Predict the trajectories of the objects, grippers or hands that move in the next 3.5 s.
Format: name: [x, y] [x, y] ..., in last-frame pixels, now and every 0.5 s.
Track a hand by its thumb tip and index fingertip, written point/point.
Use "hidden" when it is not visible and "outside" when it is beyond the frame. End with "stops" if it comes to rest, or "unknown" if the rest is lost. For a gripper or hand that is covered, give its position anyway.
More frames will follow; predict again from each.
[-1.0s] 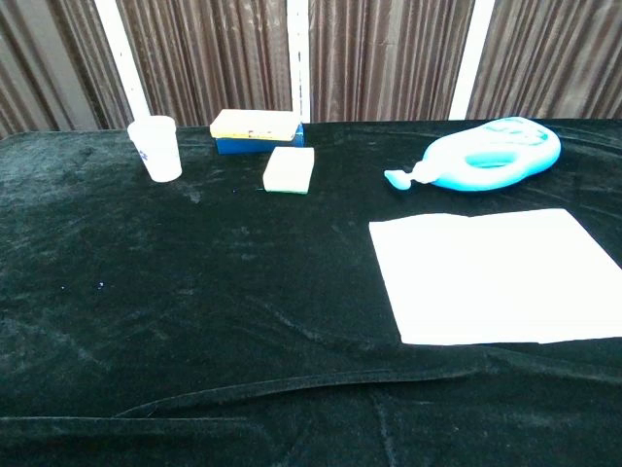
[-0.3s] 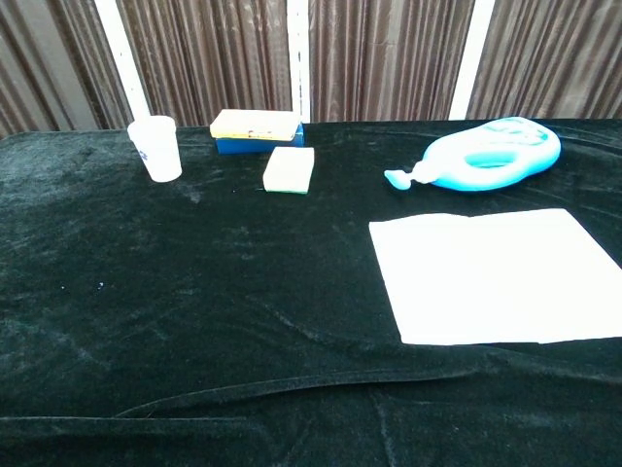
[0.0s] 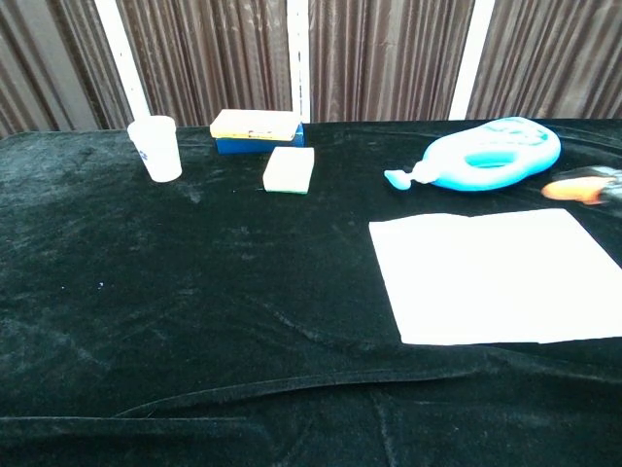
notebook with white pages: [502, 274] [502, 274] [502, 274] [502, 274] [502, 274] [509, 263] [534, 254] [554, 255]
robot hand: [620, 326]/[543, 192] [501, 336]/[455, 212] [472, 341]/[445, 227] [450, 358]/[429, 251] [439, 352]/[423, 250] [447, 320]/[434, 226] [497, 279]/[480, 179] [541, 256]/[518, 150]

